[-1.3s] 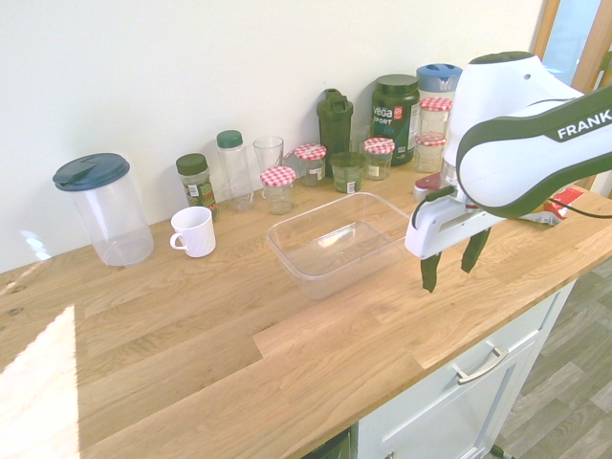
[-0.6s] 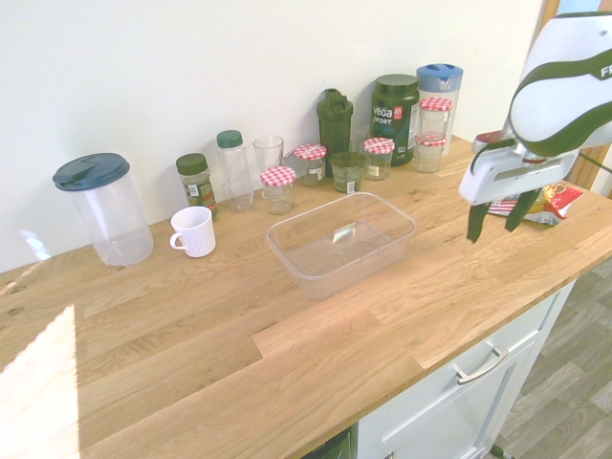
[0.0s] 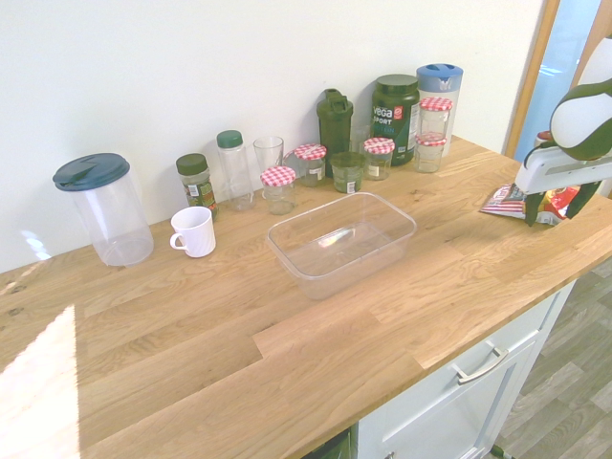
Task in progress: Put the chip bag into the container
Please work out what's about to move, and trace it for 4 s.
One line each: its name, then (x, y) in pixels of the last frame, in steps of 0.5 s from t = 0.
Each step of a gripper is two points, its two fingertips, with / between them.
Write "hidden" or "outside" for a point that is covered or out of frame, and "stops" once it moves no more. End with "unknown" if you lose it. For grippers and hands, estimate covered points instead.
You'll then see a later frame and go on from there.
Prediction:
red and silver chip bag: (534, 203) (534, 203) (534, 203) (532, 202) (529, 201) (522, 193) (470, 178) (402, 168) (348, 216)
robot gripper: (531, 226)/(568, 218) (539, 223)/(577, 215) (539, 219)/(574, 211) (538, 216)/(562, 210) (538, 214)/(549, 210) (532, 203)/(538, 199) (482, 168)/(488, 164) (414, 152)/(420, 148) (351, 201)/(356, 198)

